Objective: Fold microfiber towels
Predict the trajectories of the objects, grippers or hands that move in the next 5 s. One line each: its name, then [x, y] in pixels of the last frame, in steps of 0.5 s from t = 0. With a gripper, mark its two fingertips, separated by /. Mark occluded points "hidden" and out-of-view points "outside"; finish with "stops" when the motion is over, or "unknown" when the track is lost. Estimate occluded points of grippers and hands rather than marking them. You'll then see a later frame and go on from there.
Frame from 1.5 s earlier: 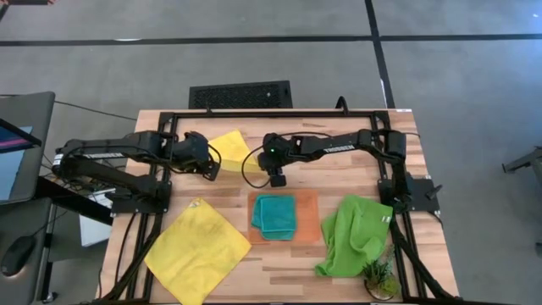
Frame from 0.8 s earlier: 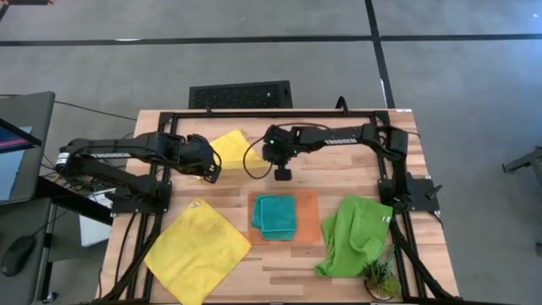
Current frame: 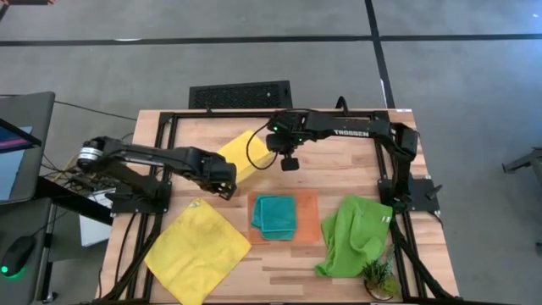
robot's left gripper: [215, 186]/[215, 186] [206, 181]/[206, 181] [199, 181]/[199, 181] [198, 173]/[198, 173] [197, 166]/[197, 166] [193, 168]/[193, 168] [192, 164]/[197, 166] [195, 171]/[203, 174] [211, 180]/[218, 185] [209, 184]/[216, 189] [205, 183]/[212, 187]
robot's right gripper: [276, 150]/[276, 150] [265, 147]/[265, 147] [257, 139]/[257, 138] [256, 139]/[256, 139] [254, 134]/[254, 134] [253, 134]/[253, 133] [252, 133]/[252, 129] [256, 125]/[258, 114] [273, 139]/[273, 127] [280, 148]/[280, 137] [281, 148]/[280, 137]

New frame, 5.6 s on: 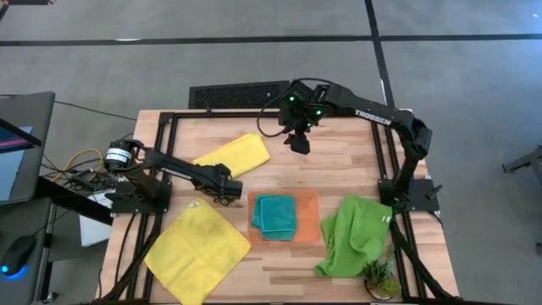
yellow microfiber towel: [232, 159] [238, 154] [245, 149] [253, 142] [261, 138] [267, 135] [272, 132] stops
robot's left gripper: [213, 185]/[213, 185] [222, 177]/[222, 177] [232, 164]/[232, 164] [246, 151]/[246, 151] [258, 140]/[258, 140] [274, 126]/[274, 126] [274, 123]/[274, 123] [277, 117]/[277, 117] [277, 112]/[280, 116] [268, 110]/[272, 115] [253, 131]/[256, 137]
robot's right gripper: [285, 143]/[285, 132] [290, 135]/[289, 123] [290, 134]/[290, 122] [290, 134]/[290, 122] [291, 132]/[292, 121] [299, 128]/[300, 117] [301, 129]/[302, 118] [301, 129]/[302, 117] [302, 129]/[302, 118] [304, 125]/[305, 114] [311, 134]/[311, 124]

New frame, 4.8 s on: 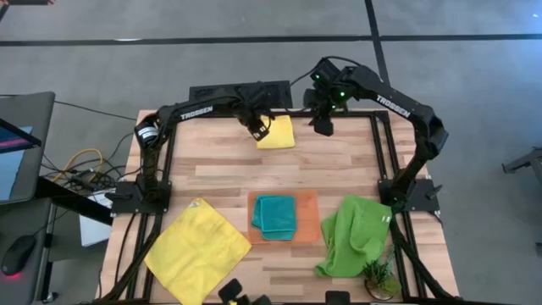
robot's left gripper: [253, 122]/[257, 127] [255, 141]/[257, 147] [261, 142]/[260, 148] [263, 139]/[263, 146] [261, 141]/[260, 147] [259, 144]/[259, 144] [262, 136]/[262, 136] [264, 136]/[264, 136] [264, 135]/[264, 135] [264, 135]/[264, 135] [262, 141]/[262, 141]
robot's right gripper: [310, 126]/[310, 115] [309, 136]/[308, 126] [303, 132]/[304, 122] [303, 131]/[305, 121] [303, 130]/[305, 120] [304, 131]/[304, 120] [292, 139]/[291, 128] [291, 142]/[291, 131] [292, 146]/[291, 136] [291, 141]/[291, 138] [294, 139]/[294, 138]

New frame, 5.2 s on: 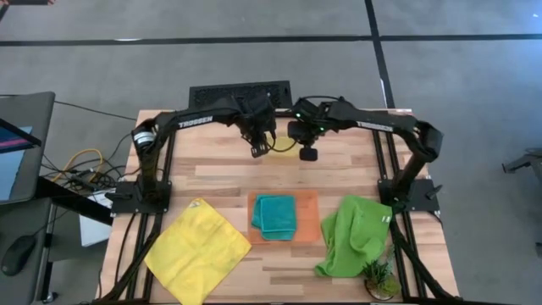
yellow microfiber towel: [280, 141] [283, 163] [281, 189] [279, 199] [281, 190] [280, 180] [280, 177] [279, 186] [279, 197] [279, 207] [279, 210]
robot's left gripper: [264, 142]/[264, 142] [265, 167]/[265, 167] [262, 196]/[262, 196] [259, 219]/[259, 219] [264, 196]/[264, 196] [264, 175]/[264, 175] [266, 171]/[266, 171] [259, 195]/[259, 195] [259, 215]/[259, 215] [258, 223]/[258, 223] [260, 227]/[260, 227]
robot's right gripper: [297, 141]/[297, 141] [297, 165]/[296, 165] [296, 195]/[296, 194] [295, 214]/[295, 213] [294, 190]/[294, 190] [294, 175]/[294, 174] [296, 168]/[296, 168] [298, 194]/[297, 193] [297, 209]/[297, 209] [296, 219]/[296, 218] [297, 222]/[296, 221]

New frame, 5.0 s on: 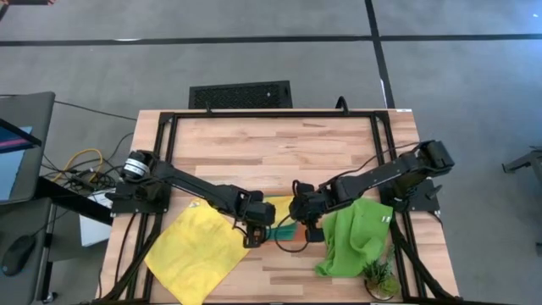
yellow towel with white tag: [196, 252] [196, 252] [196, 252] [196, 252] [196, 252] [196, 252] [198, 250] [202, 239] [210, 203] [214, 180] [214, 180]
robot's left gripper: [260, 227]/[260, 227] [257, 223]/[257, 228] [254, 227]/[254, 236] [246, 214]/[248, 224] [212, 239]/[216, 248] [195, 250]/[202, 256] [198, 243]/[205, 250] [205, 222]/[211, 228] [211, 184]/[218, 189] [219, 147]/[226, 151] [209, 161]/[215, 165]
robot's right gripper: [297, 222]/[296, 221] [297, 223]/[296, 219] [299, 229]/[298, 216] [292, 224]/[289, 209] [284, 206]/[282, 190] [279, 197]/[277, 180] [279, 196]/[277, 179] [280, 192]/[278, 175] [281, 180]/[280, 164] [286, 162]/[285, 147] [288, 153]/[288, 137]

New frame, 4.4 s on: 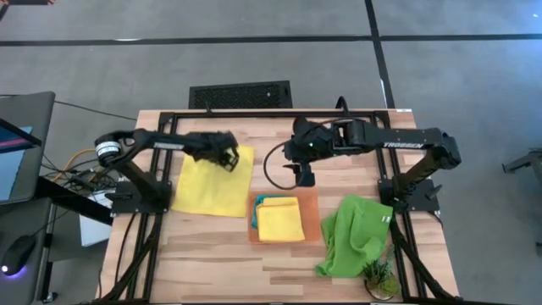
yellow towel with white tag: [214, 180] [214, 180] [214, 180] [214, 180] [214, 180] [214, 180] [215, 180] [216, 180] [216, 180] [217, 174] [218, 169]
robot's left gripper: [217, 152]/[224, 157] [212, 155]/[219, 159] [203, 187]/[209, 194] [192, 206]/[197, 213] [192, 208]/[197, 215] [194, 207]/[199, 213] [197, 207]/[201, 214] [200, 208]/[203, 215] [201, 204]/[206, 210] [206, 192]/[210, 196] [181, 197]/[185, 201]
robot's right gripper: [284, 165]/[284, 150] [288, 153]/[288, 138] [288, 152]/[288, 137] stops

